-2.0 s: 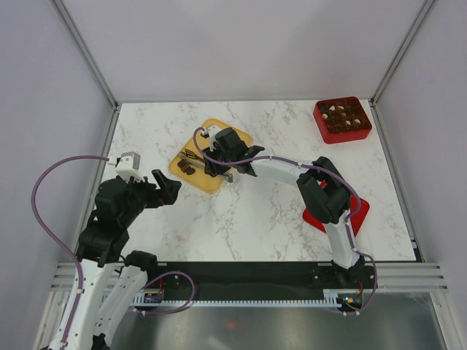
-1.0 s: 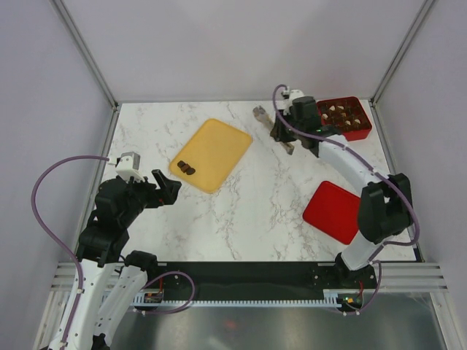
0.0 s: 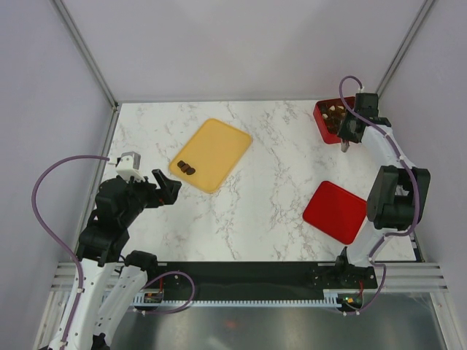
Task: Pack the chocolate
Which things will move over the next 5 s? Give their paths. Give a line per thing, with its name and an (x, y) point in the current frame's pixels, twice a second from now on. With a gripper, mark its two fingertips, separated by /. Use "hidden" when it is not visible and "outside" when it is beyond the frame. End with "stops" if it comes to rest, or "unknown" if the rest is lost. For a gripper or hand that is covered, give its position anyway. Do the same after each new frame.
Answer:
metal tongs: (344, 131) (344, 130) (338, 125) (263, 145) (224, 172) (217, 180) (215, 181) (221, 174) (271, 145) (327, 128) (339, 129)
round dark chocolate: (190, 171) (190, 171) (190, 171) (190, 171) (190, 171) (190, 171) (191, 170) (198, 161) (256, 125) hidden hidden
robot's right gripper: (340, 136)/(346, 138) (339, 134)/(347, 137) (336, 129)/(345, 132) (258, 144)/(266, 143) (218, 184)/(226, 177) (217, 189)/(225, 182) (215, 186)/(221, 180) (220, 183)/(225, 178) (264, 147)/(270, 145) (330, 129)/(336, 131) (335, 130)/(341, 132)

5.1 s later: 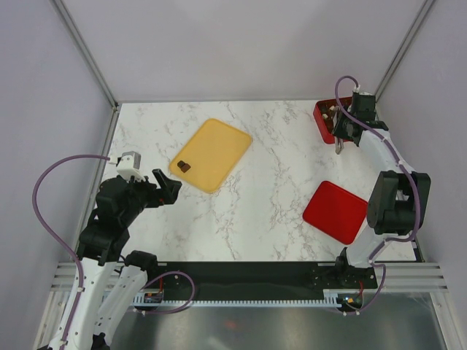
metal tongs: (339, 130) (338, 134) (337, 135) (324, 131) (256, 140) (233, 158) (209, 176) (207, 177) (218, 175) (263, 148) (309, 137)
brown square chocolate: (185, 168) (185, 168) (185, 168) (185, 168) (185, 168) (185, 168) (185, 168) (187, 167) (200, 159) (250, 132) (302, 120)
robot's right gripper: (335, 132)/(341, 134) (332, 136)/(339, 138) (330, 137)/(339, 139) (323, 130)/(333, 132) (247, 147)/(256, 144) (211, 178)/(220, 171) (206, 183)/(215, 175) (205, 184)/(214, 177) (217, 181)/(223, 175) (264, 147)/(272, 144) (317, 136)/(325, 137)

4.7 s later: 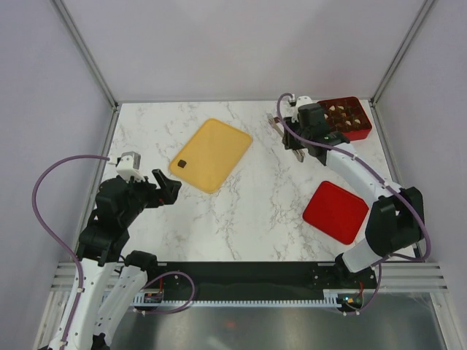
metal tongs: (287, 138) (330, 137) (339, 139) (337, 143) (337, 144) (338, 139) (292, 134) (223, 162) (210, 170) (204, 174) (204, 174)
brown square chocolate: (277, 120) (326, 121) (336, 123) (335, 127) (335, 128) (335, 128) hidden (335, 128) stops
robot's right gripper: (285, 140)/(293, 139) (332, 138)/(340, 140) (334, 141)/(342, 144) (333, 145)/(341, 148) (332, 144)/(342, 147) (332, 142)/(342, 145) (291, 136)/(301, 136) (221, 168)/(229, 163) (206, 178)/(214, 171) (202, 181)/(210, 174) (204, 179)/(211, 173)

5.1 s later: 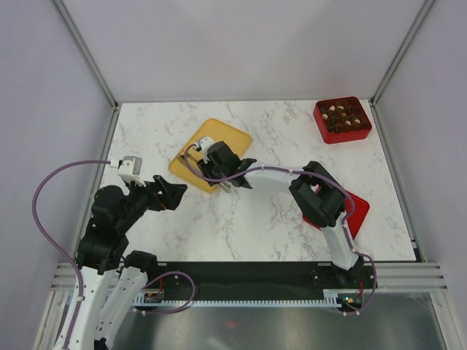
metal tongs: (205, 173) (234, 162) (284, 146) (334, 130) (345, 138) (347, 143) (347, 142) (347, 142) (350, 135) (304, 134) (280, 156)
dark square chocolate: (182, 157) (215, 144) (272, 126) (329, 108) (343, 117) (345, 125) (345, 127) (345, 127) (345, 127) hidden (345, 127)
robot's right gripper: (205, 178)/(211, 172) (232, 163)/(238, 160) (265, 138)/(271, 136) (328, 130)/(335, 132) (345, 141)/(352, 144) (343, 145)/(350, 148) (343, 143)/(350, 146) (343, 141)/(351, 145) (344, 139)/(354, 142) (305, 133)/(315, 134) (275, 161)/(286, 161)

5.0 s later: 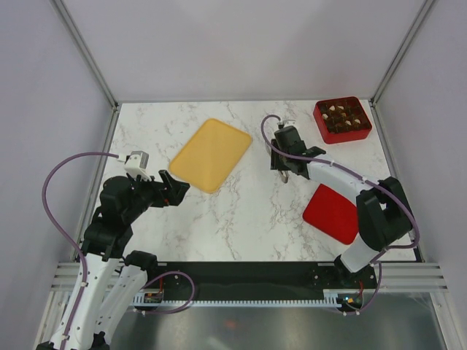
metal tongs: (279, 157) (271, 177) (272, 181) stops
red box lid: (336, 212) (336, 212) (336, 212) (336, 212) (336, 212) (336, 212) (334, 206) (315, 177) (275, 138) (266, 134) (266, 135)
robot's left gripper: (166, 183)/(188, 184) (166, 183)/(188, 184) (166, 183)/(188, 184) (165, 183)/(188, 184) (165, 183)/(187, 184) (164, 183)/(186, 184) (169, 184)/(190, 185) (188, 176)/(204, 178) (216, 145)/(222, 148) (253, 131)/(248, 139) (267, 142)/(260, 144)
robot's right gripper: (274, 163)/(284, 163) (261, 180)/(274, 179) (262, 185)/(281, 185) (271, 177)/(294, 180) (313, 184)/(329, 192) (311, 190)/(322, 196) (317, 188)/(317, 188) (302, 153)/(302, 153) (267, 125)/(267, 125) (274, 122)/(274, 122) (273, 124)/(273, 124)

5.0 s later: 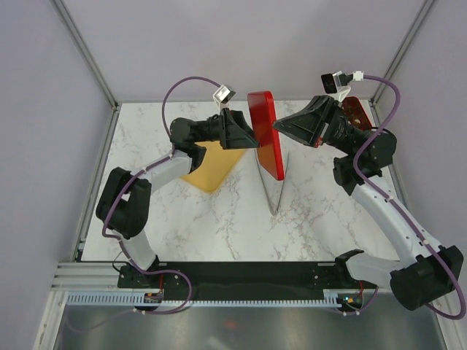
red box lid: (266, 135) (265, 133) (265, 119) (271, 108) (276, 118) (268, 138) (283, 119) (320, 99) (340, 91) (342, 105) (344, 108)
robot's left gripper: (267, 142)/(260, 144) (260, 144)/(256, 142) (264, 134)/(258, 130) (262, 119)/(258, 116) (257, 123)/(256, 121) (254, 132)/(253, 130) (235, 128)/(231, 118) (219, 136)/(226, 128) (197, 167)/(213, 167) (194, 173)/(212, 174) (193, 173)/(211, 174)
robot's right gripper: (273, 124)/(273, 124) (274, 120)/(274, 120) (274, 107)/(274, 107) (290, 92)/(289, 92) (287, 114)/(290, 117) (283, 144)/(285, 147) (299, 123)/(299, 124) (337, 99)/(337, 100) (346, 99)/(346, 100) (346, 111)/(345, 113) (348, 114)/(348, 115)

